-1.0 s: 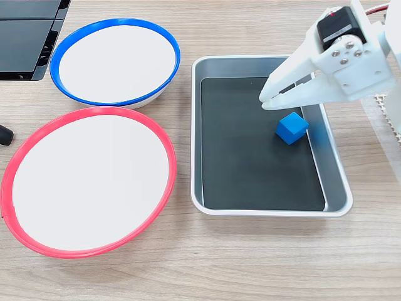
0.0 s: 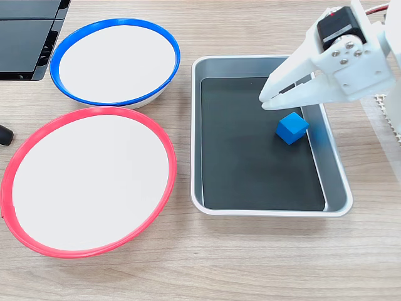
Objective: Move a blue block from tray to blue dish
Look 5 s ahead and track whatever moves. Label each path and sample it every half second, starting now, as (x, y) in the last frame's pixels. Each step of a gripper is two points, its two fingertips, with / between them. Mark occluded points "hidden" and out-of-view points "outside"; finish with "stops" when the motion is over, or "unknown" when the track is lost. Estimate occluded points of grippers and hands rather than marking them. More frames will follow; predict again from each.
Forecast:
blue block: (292, 128) (292, 128) (292, 128) (292, 128) (291, 127) (275, 118) (222, 86) (133, 56) (114, 69) (110, 75) (110, 75)
white robot gripper: (261, 100)/(264, 107) (272, 110)/(275, 117) (288, 58)/(288, 61) (277, 82)/(301, 103) (279, 104)/(310, 130) (260, 109)/(278, 134) (215, 77)/(217, 104) (132, 46)/(122, 66) (117, 52)/(107, 69) outside (222, 61)/(223, 71)

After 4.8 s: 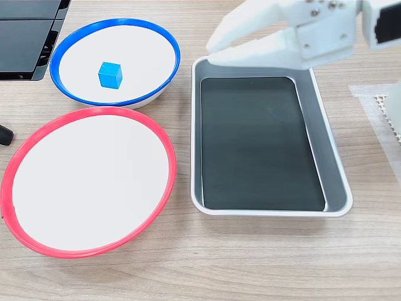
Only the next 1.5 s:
white robot gripper: (209, 49)/(209, 60) (242, 79)/(244, 87) (257, 92)/(260, 100) (260, 94)/(262, 101)

